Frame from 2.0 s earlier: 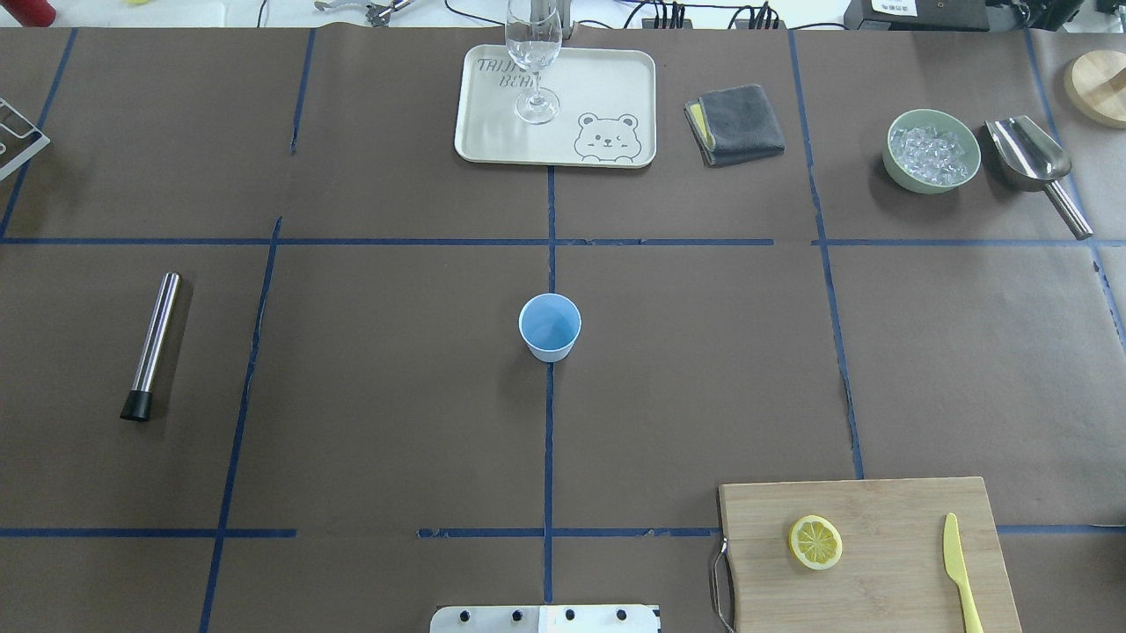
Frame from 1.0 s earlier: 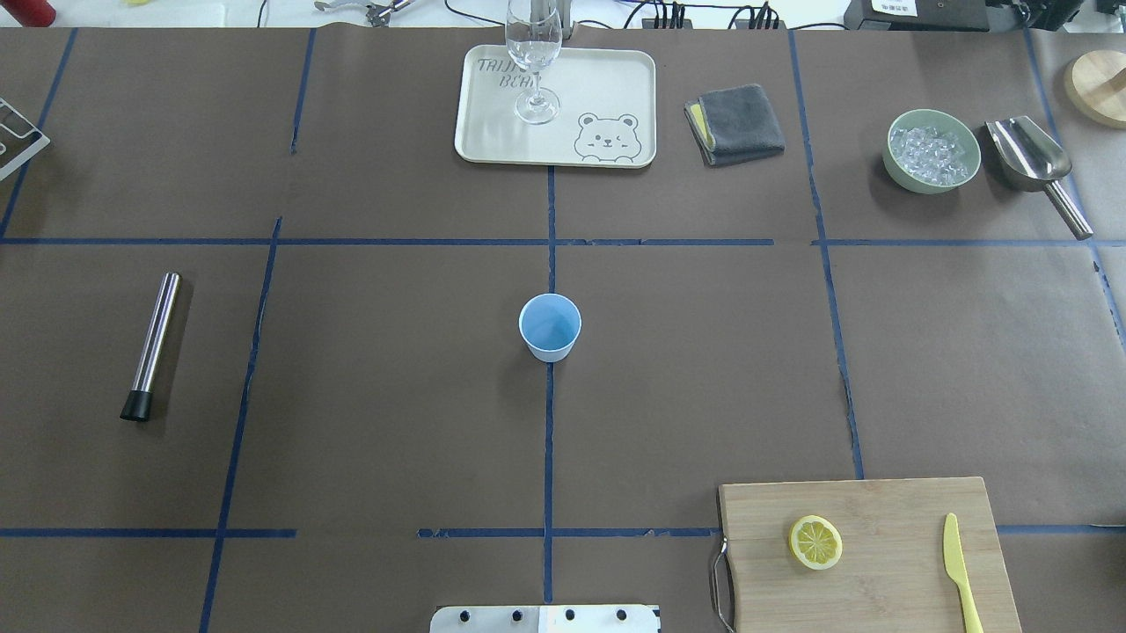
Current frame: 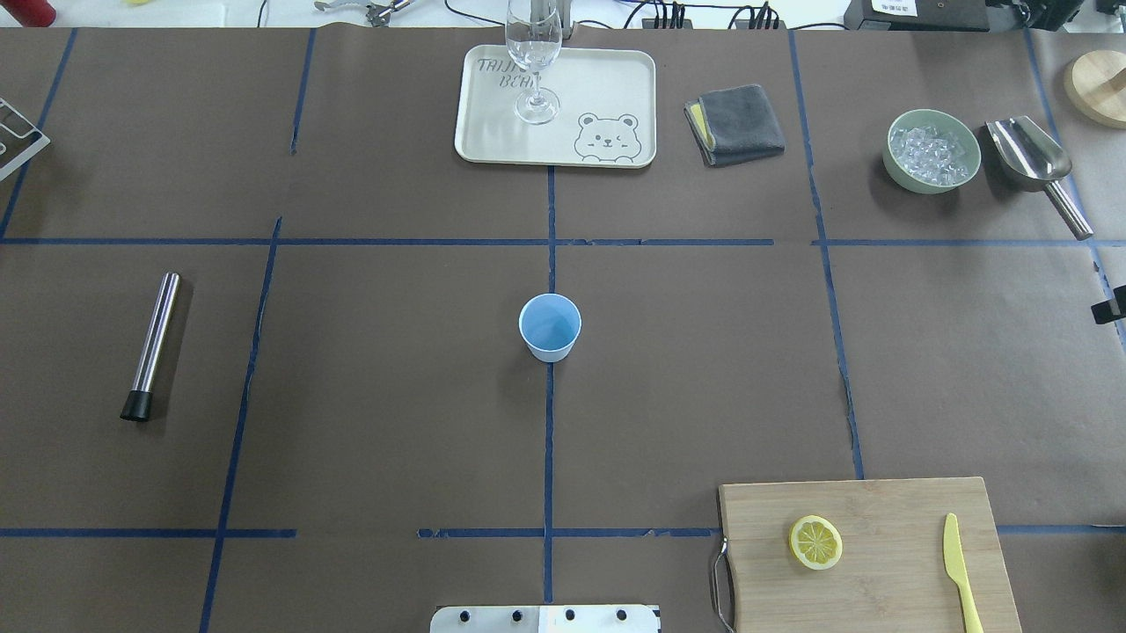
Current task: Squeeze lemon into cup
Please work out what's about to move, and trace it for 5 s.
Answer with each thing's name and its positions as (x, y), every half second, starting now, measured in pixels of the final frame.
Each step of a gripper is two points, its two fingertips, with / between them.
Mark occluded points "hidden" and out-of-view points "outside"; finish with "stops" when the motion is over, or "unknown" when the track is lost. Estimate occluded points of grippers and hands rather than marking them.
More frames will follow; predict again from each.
lemon slice: (815, 542) (815, 542) (815, 542) (815, 542) (815, 542) (814, 541) (812, 540) (816, 535) (823, 529) (819, 517) (798, 496)
robot's right gripper: (1098, 317)/outside (991, 357)/(1052, 361) (868, 428)/(934, 435) (804, 486)/(872, 494) (779, 521)/(850, 529) (776, 542)/(847, 552) (784, 544)/(837, 551) (788, 541)/(834, 547) (797, 539)/(834, 545) (799, 526)/(835, 532) (769, 504)/(798, 509)

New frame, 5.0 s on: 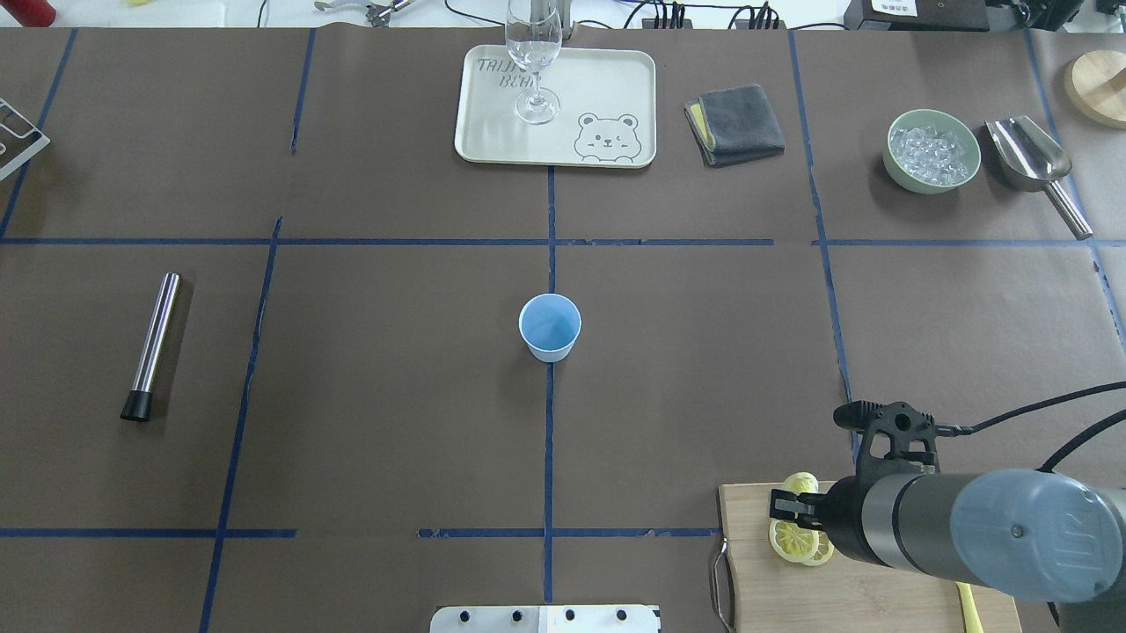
lemon slice: (802, 499) (712, 426) (589, 345) hidden hidden hidden (551, 332) stops
robot's left gripper: outside outside outside outside outside outside outside outside (114, 277)/(173, 279) (160, 290)/(220, 292) (148, 295)/(204, 303)
robot's right gripper: (773, 506)/(801, 511) (682, 426)/(711, 435) (582, 349)/(605, 360) (542, 320)/(564, 332) (538, 312)/(561, 324) (530, 305)/(564, 324) (517, 297)/(579, 330) (612, 307)/(676, 341) (779, 324)/(852, 348) (829, 328)/(903, 348) (829, 327)/(904, 348)

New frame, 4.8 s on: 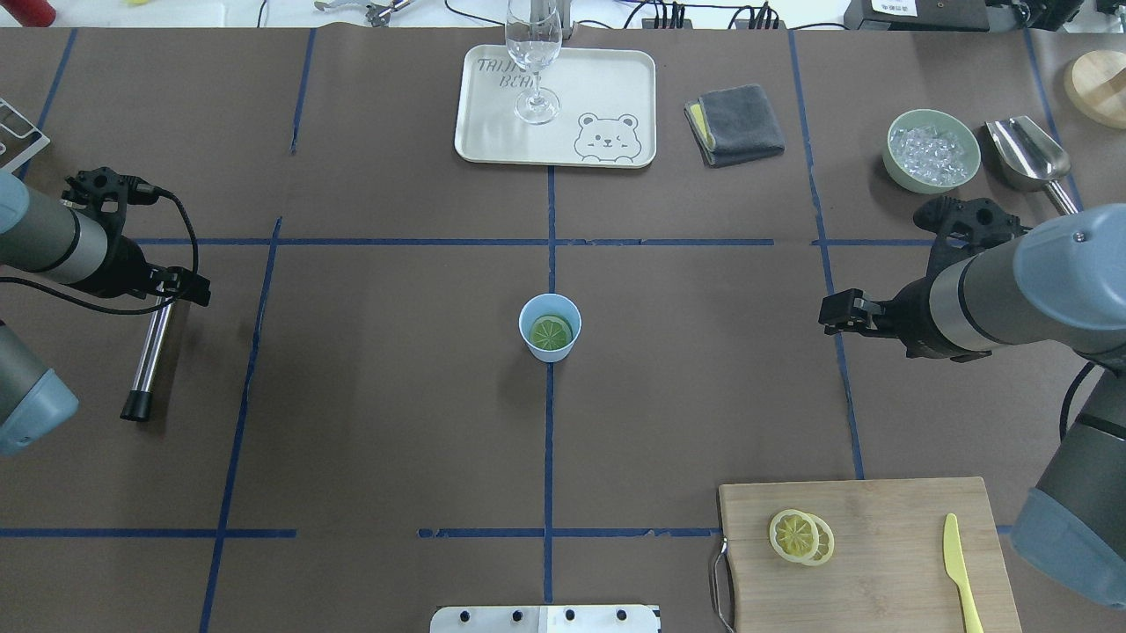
steel muddler with black tip: (151, 346) (151, 346) (153, 348) (158, 342) (202, 311) (353, 305) (454, 273) (546, 246) (573, 279) (562, 265) (559, 257)
robot's left gripper: (150, 292)/(208, 299) (150, 298)/(199, 305) (151, 301)/(192, 307) (169, 299)/(187, 302) (220, 259)/(238, 263) (375, 246)/(392, 254) (503, 211)/(522, 222) (563, 184)/(582, 197) (575, 226)/(595, 241) (559, 219)/(581, 231) (556, 199)/(578, 211)
robot's right gripper: (829, 327)/(904, 348) (829, 327)/(904, 348) (830, 328)/(905, 349) (831, 329)/(906, 350) (831, 328)/(906, 349) (834, 329)/(909, 350) (843, 330)/(918, 351) (866, 322)/(942, 344) (921, 312)/(1000, 331) (971, 312)/(1053, 327) (974, 313)/(1056, 328)

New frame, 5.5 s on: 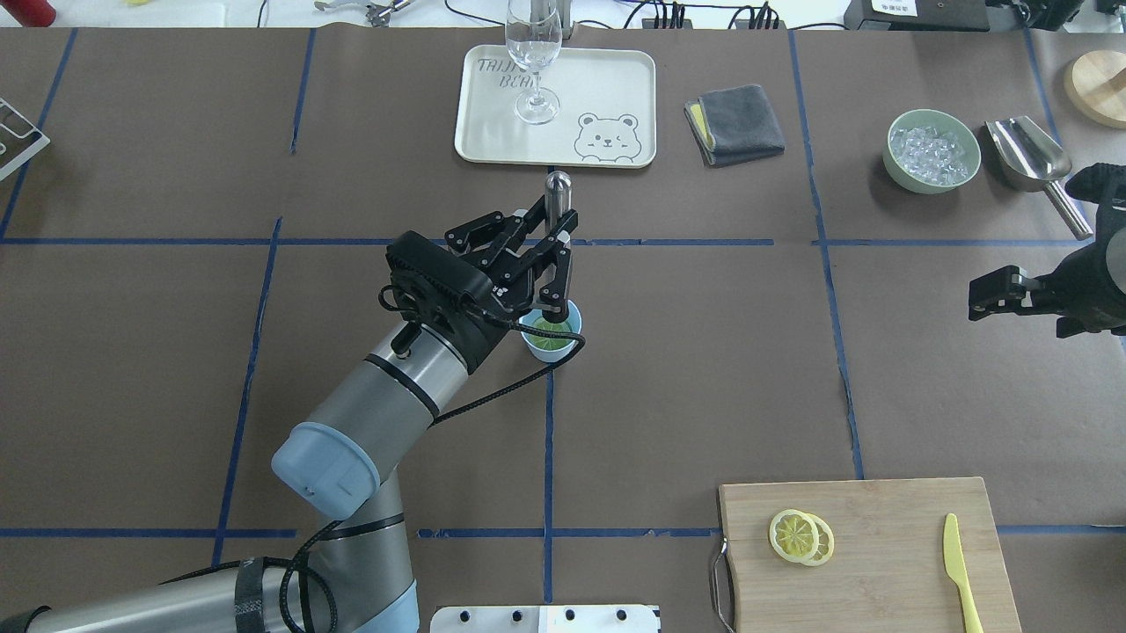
steel muddler with black tip: (556, 248) (557, 258) (557, 269) (558, 280) (559, 289) (558, 291) (564, 259) (527, 191) (413, 145) (228, 162) (168, 214)
robot's left gripper: (555, 202)/(577, 214) (552, 210)/(573, 221) (553, 222)/(574, 234) (554, 235)/(574, 246) (556, 248)/(575, 259) (555, 252)/(574, 263) (566, 218)/(587, 229) (560, 144)/(582, 161) (415, 91)/(435, 107) (246, 108)/(265, 122) (168, 176)/(187, 181)

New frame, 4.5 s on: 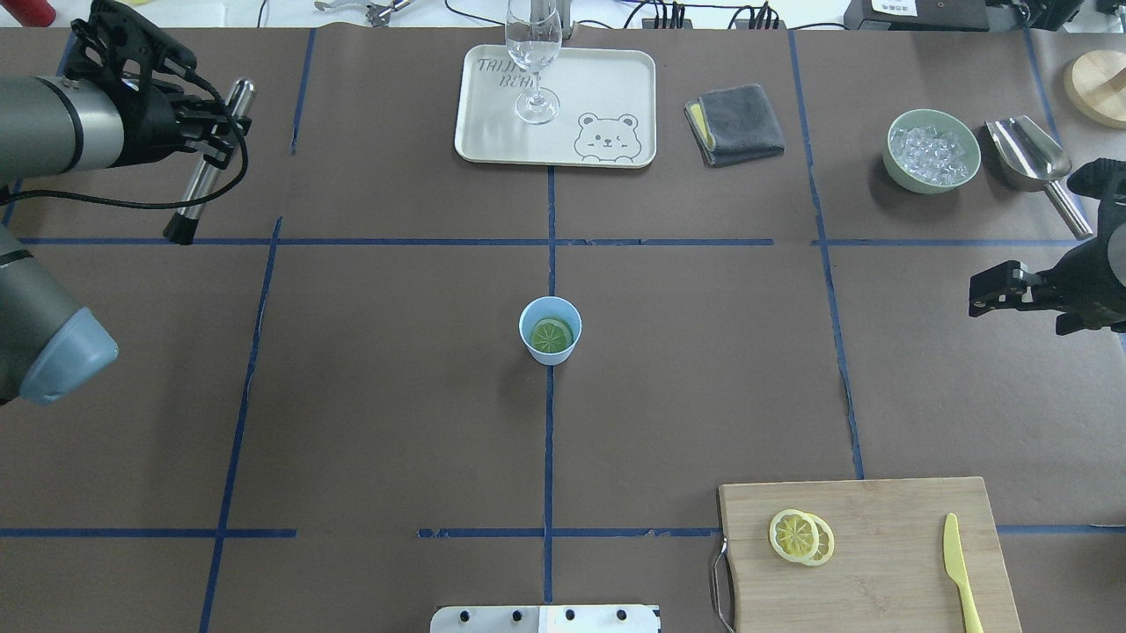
steel muddler with black tip: (209, 164) (164, 219) (118, 275) (132, 296) (153, 322) (162, 338) (165, 344) stops
robot's left gripper: (234, 112)/(253, 126) (163, 182)/(182, 187) (114, 244)/(133, 245) (136, 253)/(156, 252) (157, 276)/(177, 277) (171, 295)/(190, 297) (169, 302)/(203, 305) (147, 293)/(212, 301) (35, 250)/(95, 268) outside outside
robot's right gripper: (974, 310)/(1055, 326) (979, 312)/(1061, 327) (995, 313)/(1077, 326) (1001, 316)/(1083, 329) (1001, 316)/(1083, 329) (1001, 316)/(1083, 329) (1001, 316)/(1084, 328) (1040, 293)/(1123, 307) outside outside outside

